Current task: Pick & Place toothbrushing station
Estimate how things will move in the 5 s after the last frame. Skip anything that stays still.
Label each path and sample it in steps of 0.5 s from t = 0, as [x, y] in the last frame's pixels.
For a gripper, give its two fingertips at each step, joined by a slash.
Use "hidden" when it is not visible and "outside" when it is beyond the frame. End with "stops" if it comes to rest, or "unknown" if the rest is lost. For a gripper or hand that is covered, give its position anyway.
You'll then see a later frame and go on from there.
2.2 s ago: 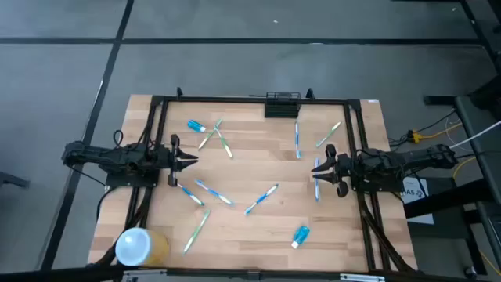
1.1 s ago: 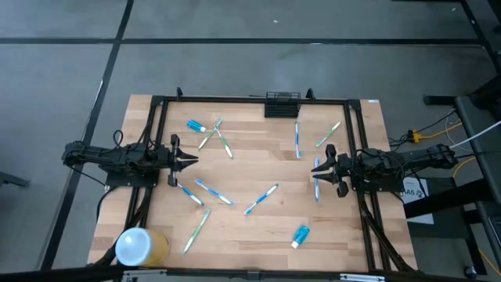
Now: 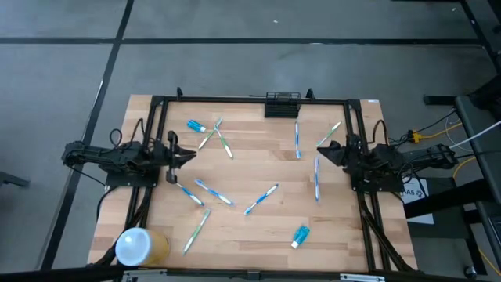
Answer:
robot's left gripper: [197, 152]/[197, 154] [151, 122]/[151, 124] [123, 120]/[122, 123] [133, 113]/[132, 118] [136, 99]/[136, 107] [157, 86]/[158, 92] [194, 107]/[201, 116] [181, 105]/[189, 111] [188, 104]/[196, 110] [192, 101]/[199, 108] [192, 101]/[198, 108]
robot's right gripper: [319, 151]/[317, 149] [356, 132]/[352, 129] [401, 151]/[396, 142] [412, 161]/[406, 153] [404, 130]/[401, 121] [367, 102]/[365, 96] [327, 146]/[331, 141] [322, 170]/[328, 170] [318, 170]/[324, 169] [311, 161]/[319, 160] [311, 160]/[315, 160]

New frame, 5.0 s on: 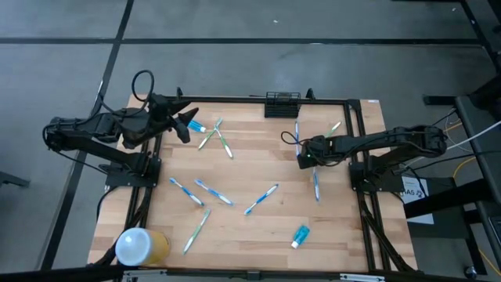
blue and white toothbrush: [315, 179] [306, 166] [299, 117] [300, 98] [298, 88] [298, 84] [299, 84] [298, 86] [300, 94] [300, 99] [300, 100]
robot's left gripper: [192, 101]/[198, 108] [189, 99]/[196, 106] [183, 94]/[189, 102] [179, 93]/[186, 101] [189, 100]/[196, 108] [193, 101]/[200, 109] [193, 101]/[200, 109] [196, 104]/[202, 110] [194, 109]/[200, 115] [194, 107]/[200, 114] [197, 111]/[202, 119]
robot's right gripper: [311, 160]/[315, 160] [291, 147]/[291, 147] [294, 100]/[294, 100] [299, 79]/[299, 79] [299, 70]/[299, 70] [298, 68]/[298, 68] [299, 68]/[299, 68] [299, 69]/[299, 69] [308, 79]/[308, 79] [308, 83]/[309, 83] [304, 87]/[309, 86]

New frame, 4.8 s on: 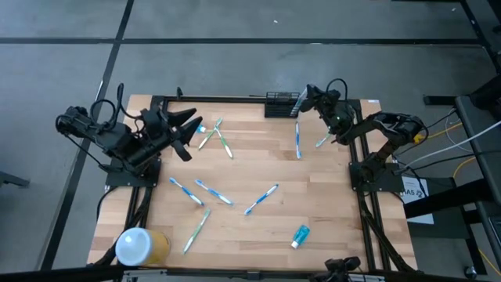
teal toothpaste tube: [301, 236] [301, 236] [301, 236] [301, 236] [301, 236] [301, 236] hidden hidden hidden [283, 220] [257, 187]
robot's left gripper: [197, 110]/[202, 117] [192, 111]/[197, 118] [183, 109]/[191, 117] [189, 118]/[196, 125] [197, 126]/[203, 135] [209, 148]/[215, 157] [212, 165]/[219, 173] [202, 179]/[208, 189] [201, 180]/[207, 190] [201, 180]/[207, 190] [204, 173]/[210, 183]
robot's right gripper: [308, 85]/[311, 84] [307, 86]/[312, 85] [306, 117]/[307, 114] [296, 206]/[294, 201] [312, 234]/[305, 226] [312, 240]/[303, 236] [295, 256]/[287, 250] [295, 252]/[288, 245] [299, 245]/[292, 239] [280, 232]/[277, 229] [247, 171]/[250, 166]

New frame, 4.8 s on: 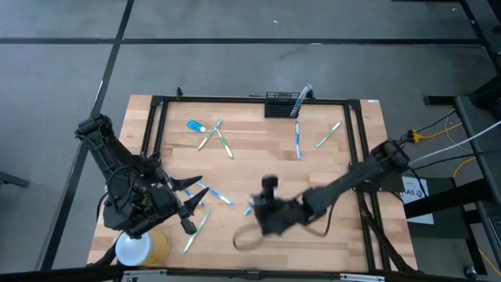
teal toothpaste tube: [255, 205] [260, 159] [265, 113] [273, 86] [286, 89] [287, 87] [289, 86] [287, 88] stops
robot's left gripper: [203, 177]/[209, 187] [199, 166]/[205, 176] [184, 154]/[190, 165] [181, 138]/[188, 149] [183, 112]/[192, 121] [184, 104]/[193, 112] stops
robot's right gripper: [250, 202]/[250, 197] [253, 137]/[258, 132] [255, 99]/[259, 95] [271, 71]/[276, 69] [282, 80]/[287, 78] [283, 77]/[288, 76] [288, 75]/[293, 75] [286, 78]/[290, 78] stops

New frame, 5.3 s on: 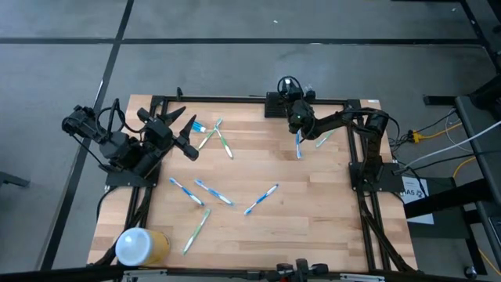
teal toothpaste tube: [287, 90] [287, 90] [286, 92] [286, 92] [288, 88] [288, 85] [282, 99] [275, 113] [262, 139] [270, 139] [279, 138]
robot's left gripper: [186, 107]/[196, 115] [186, 108]/[196, 115] [187, 108]/[196, 115] [187, 108]/[196, 116] [187, 109]/[197, 116] [190, 111]/[199, 118] [191, 113]/[200, 120] [189, 120]/[198, 128] [190, 126]/[198, 134] [193, 132]/[201, 140] [195, 134]/[203, 143]
robot's right gripper: [286, 80]/[290, 79] [285, 80]/[290, 80] [283, 83]/[287, 82] [283, 82]/[288, 81] [286, 78]/[290, 78] [285, 75]/[289, 74] [282, 76]/[286, 76] [273, 102]/[277, 99] [258, 134]/[260, 130] [264, 135]/[270, 130] [274, 153]/[280, 147]

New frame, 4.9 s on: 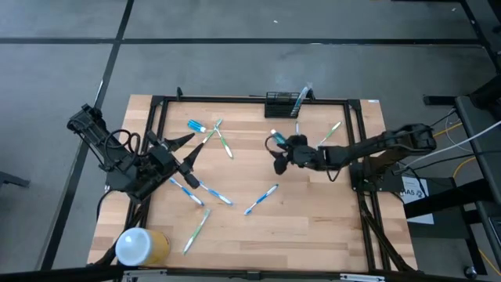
teal toothpaste tube: [279, 138] [281, 137] [278, 138] [278, 138] [277, 138] [280, 140] [281, 140] [277, 136] hidden [279, 94] [287, 84]
robot's left gripper: [195, 134]/[203, 143] [196, 134]/[204, 143] [195, 135]/[203, 143] [195, 138]/[202, 147] [198, 141]/[205, 151] [198, 140]/[205, 150] [198, 141]/[205, 151] [195, 143]/[202, 154] [193, 142]/[200, 152] [195, 139]/[203, 149] [196, 134]/[205, 143]
robot's right gripper: [271, 151]/[278, 145] [273, 140]/[277, 135] [269, 138]/[272, 134] [270, 136]/[275, 132] [271, 132]/[276, 128] [270, 137]/[274, 132] [273, 138]/[276, 134] [269, 130]/[271, 127] [271, 90]/[276, 89] [276, 87]/[280, 85] [285, 76]/[289, 75]

